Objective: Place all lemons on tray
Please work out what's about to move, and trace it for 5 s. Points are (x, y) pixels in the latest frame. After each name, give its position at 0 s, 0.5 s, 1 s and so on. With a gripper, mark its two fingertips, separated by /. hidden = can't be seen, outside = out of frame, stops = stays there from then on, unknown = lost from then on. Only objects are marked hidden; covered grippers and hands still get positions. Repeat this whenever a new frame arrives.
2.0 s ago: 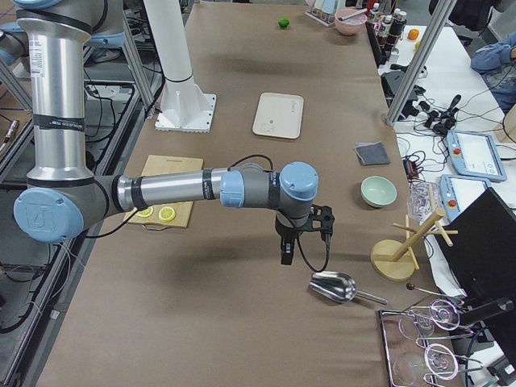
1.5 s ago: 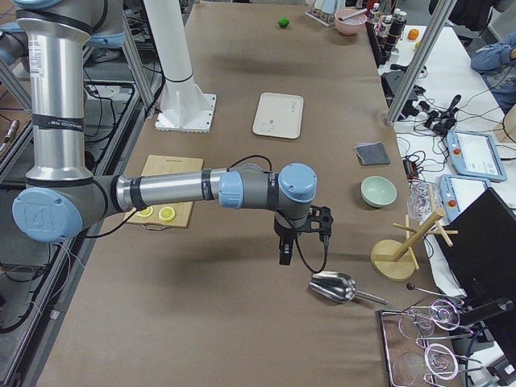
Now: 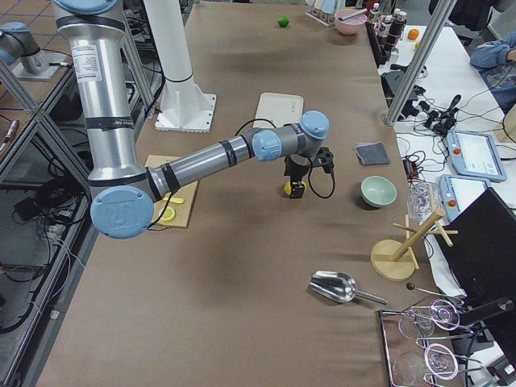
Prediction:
yellow lemon: (294, 189) (294, 189) (294, 189) (294, 189) (294, 189) (294, 189) (294, 189) (294, 184) (294, 159) (294, 135) (291, 116)
green lime: (284, 23) (284, 23) (284, 23) (284, 23) (284, 23) (284, 23) (284, 23) (285, 22) (292, 19) (298, 16) (305, 15)
left gripper: (295, 198)/(295, 190) (300, 198)/(299, 189) (305, 197)/(304, 188) (307, 198)/(306, 188) (307, 199)/(306, 190) (306, 200)/(304, 190) (302, 199)/(300, 189) (298, 194)/(297, 183) (297, 169)/(297, 159) (297, 144)/(296, 135) (294, 125)/(294, 116)
right gripper: outside outside (285, 15)/(286, 10) (285, 17)/(286, 13) (285, 20)/(286, 16) (285, 23)/(286, 19) (284, 24)/(285, 20) (284, 24)/(285, 20) (291, 21)/(292, 16) (297, 17)/(298, 13) (304, 16)/(305, 12)

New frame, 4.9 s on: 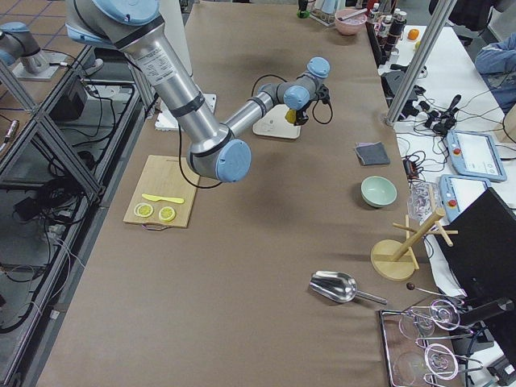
yellow lemon: (293, 116) (282, 117) (281, 120) (281, 123) stops
green lime: (303, 14) (310, 20) (308, 40) (305, 62) (301, 82) (290, 92) (281, 101) (278, 109) (275, 117) stops
left gripper: (296, 125)/(296, 116) (285, 125)/(286, 116) (292, 129)/(292, 121) (300, 134)/(300, 126) (307, 142)/(307, 134) (306, 165)/(305, 158) (305, 188)/(304, 181) (304, 211)/(304, 205) (303, 235)/(305, 229) (299, 250)/(301, 245) (296, 262)/(297, 257)
right gripper: (302, 15)/(303, 10) (309, 21)/(310, 16) (306, 42)/(307, 37) (302, 64)/(304, 59) (297, 84)/(299, 79) (286, 94)/(288, 90) (281, 99)/(282, 94) (289, 89)/(290, 85) (298, 80)/(299, 76) (305, 50)/(305, 47) (310, 24)/(310, 21)

